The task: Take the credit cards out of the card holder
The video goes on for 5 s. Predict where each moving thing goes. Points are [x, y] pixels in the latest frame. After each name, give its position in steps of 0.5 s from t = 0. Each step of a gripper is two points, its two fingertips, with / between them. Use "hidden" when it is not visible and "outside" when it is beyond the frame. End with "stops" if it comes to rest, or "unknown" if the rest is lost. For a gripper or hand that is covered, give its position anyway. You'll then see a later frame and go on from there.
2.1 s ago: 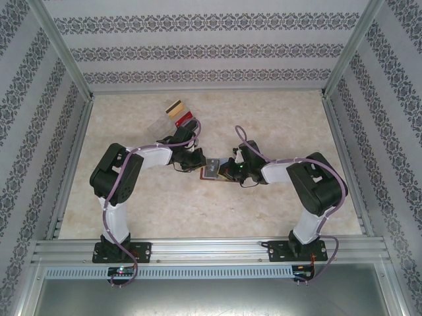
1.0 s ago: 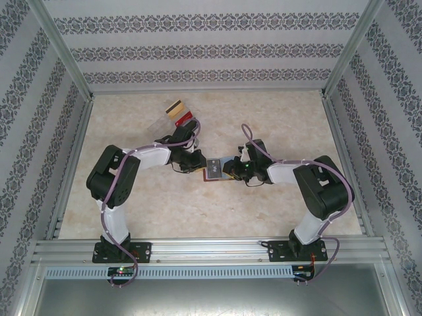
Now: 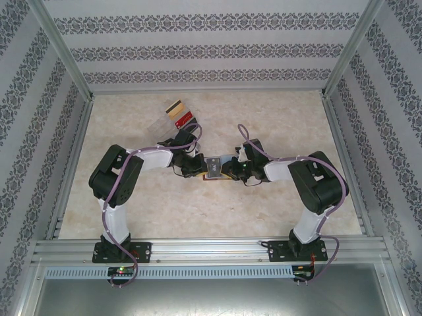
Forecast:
black VIP card: [214, 168] [214, 167] [214, 167] [215, 167] [218, 168] [220, 168] [220, 168] [220, 168] [220, 167] [221, 154] [222, 140]
robot's left gripper: [206, 173]/[207, 173] [206, 172]/[207, 172] [206, 172]/[206, 172] [206, 172]/[207, 172] [206, 172]/[207, 172] [206, 172]/[207, 172] [206, 168]/[207, 167] [211, 169]/[212, 168] [211, 169]/[211, 169] [209, 168]/[212, 167] [201, 147]/[212, 141]
robot's right gripper: [220, 172]/[222, 173] [219, 172]/[221, 173] [219, 171]/[222, 173] [219, 172]/[221, 173] [220, 173]/[221, 173] [227, 173]/[227, 173] [226, 173]/[229, 174] [225, 170]/[228, 172] [223, 169]/[225, 170] [233, 163]/[233, 163] [231, 146]/[231, 146]

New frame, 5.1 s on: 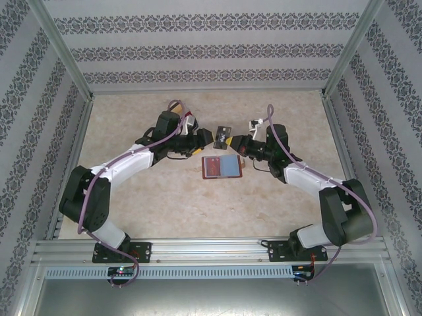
black VIP card: [222, 138] [216, 128] [208, 126] [194, 123] [191, 125] stops
robot's left gripper: [204, 147]/[215, 140] [213, 138]/[217, 132] [212, 134]/[212, 134] [192, 128]/[193, 128] [190, 127]/[190, 127] [187, 127]/[187, 127] [186, 127]/[186, 127] [182, 122]/[190, 128] [163, 122]/[184, 125] [155, 141]/[177, 138] [176, 150]/[190, 145]
robot's right gripper: [227, 142]/[227, 142] [221, 133]/[221, 133] [220, 135]/[222, 137] [226, 143]/[235, 152] [226, 148]/[238, 156] [226, 148]/[239, 156] [226, 148]/[239, 157] [226, 149]/[238, 158] [212, 155]/[226, 156] [211, 169]/[222, 167] [219, 171]/[225, 170]

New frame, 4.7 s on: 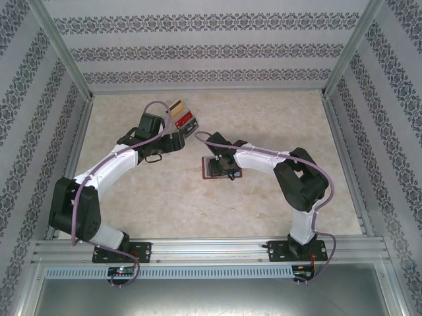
robot's left gripper: [162, 146]/[181, 142] [185, 154]/[196, 149] [204, 166]/[210, 163] [206, 167]/[212, 164] [209, 166]/[214, 164] [208, 167]/[212, 165] [209, 167]/[213, 165] [211, 165]/[211, 165] [208, 164]/[214, 162] [216, 163]/[224, 158] [207, 161]/[213, 157]
robot's right gripper: [215, 172]/[225, 170] [220, 171]/[226, 170] [220, 170]/[225, 170] [221, 170]/[225, 170] [221, 170]/[225, 170] [221, 170]/[225, 170] [221, 170]/[225, 170] [221, 169]/[228, 170] [223, 160]/[232, 162] [228, 158]/[237, 159] [224, 160]/[229, 160]

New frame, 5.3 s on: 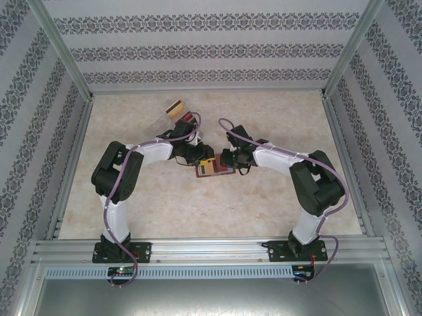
red card: [222, 163] [221, 163] [220, 162] [216, 161] [204, 152] [208, 141] [209, 135] [209, 130] [208, 126] [186, 116] [185, 118]
robot's left gripper: [210, 161]/[215, 158] [211, 164]/[216, 161] [212, 163]/[215, 161] [211, 162]/[212, 162] [197, 150]/[197, 150] [203, 139]/[203, 139] [204, 133]/[204, 133] [206, 132]/[207, 129] [206, 129]/[206, 129] [182, 118]/[182, 118] [181, 119]/[181, 120]
robot's right gripper: [223, 162]/[229, 163] [223, 166]/[228, 166] [223, 165]/[227, 166] [223, 165]/[227, 166] [219, 152]/[227, 154] [211, 135]/[217, 140] [212, 129]/[213, 131] [212, 123]/[212, 123] [213, 123]/[215, 126] [222, 139]/[235, 147] [225, 145]/[241, 151]

